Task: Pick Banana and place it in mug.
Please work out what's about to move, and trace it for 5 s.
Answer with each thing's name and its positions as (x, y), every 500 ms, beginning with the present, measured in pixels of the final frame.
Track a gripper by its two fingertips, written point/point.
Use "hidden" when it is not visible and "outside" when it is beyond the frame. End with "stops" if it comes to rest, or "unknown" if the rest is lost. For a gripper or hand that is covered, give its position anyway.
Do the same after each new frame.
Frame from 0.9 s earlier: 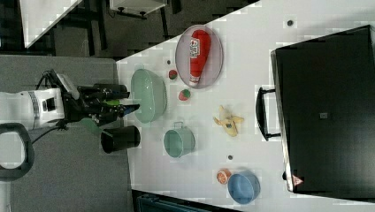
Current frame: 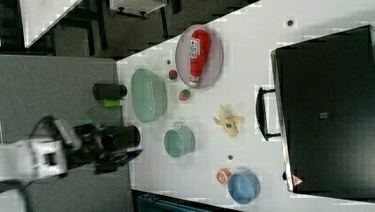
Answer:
yellow peeled toy banana: (229, 121) (229, 121) (229, 121) (229, 121) (229, 121) (224, 122) (217, 122) (190, 123) (162, 127) (141, 134) (142, 137)
black robot gripper: (142, 151)/(130, 136) (181, 141)/(167, 128) (218, 132)/(202, 121) (225, 129)/(213, 122) (233, 127)/(224, 122) (231, 126)/(224, 122) (225, 126)/(218, 122) (199, 128)/(192, 124) (170, 132)/(164, 128) (146, 139)/(141, 135) (147, 142)/(142, 138)

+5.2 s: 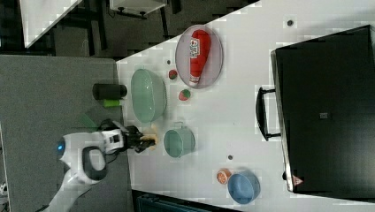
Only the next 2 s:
yellow peeled toy banana: (149, 138) (160, 139) (171, 141) (177, 142) (177, 142)
black robot gripper: (155, 142)/(149, 139) (151, 142)/(143, 134) (146, 142)/(136, 130) (136, 138)/(123, 120) (126, 132)/(111, 110)

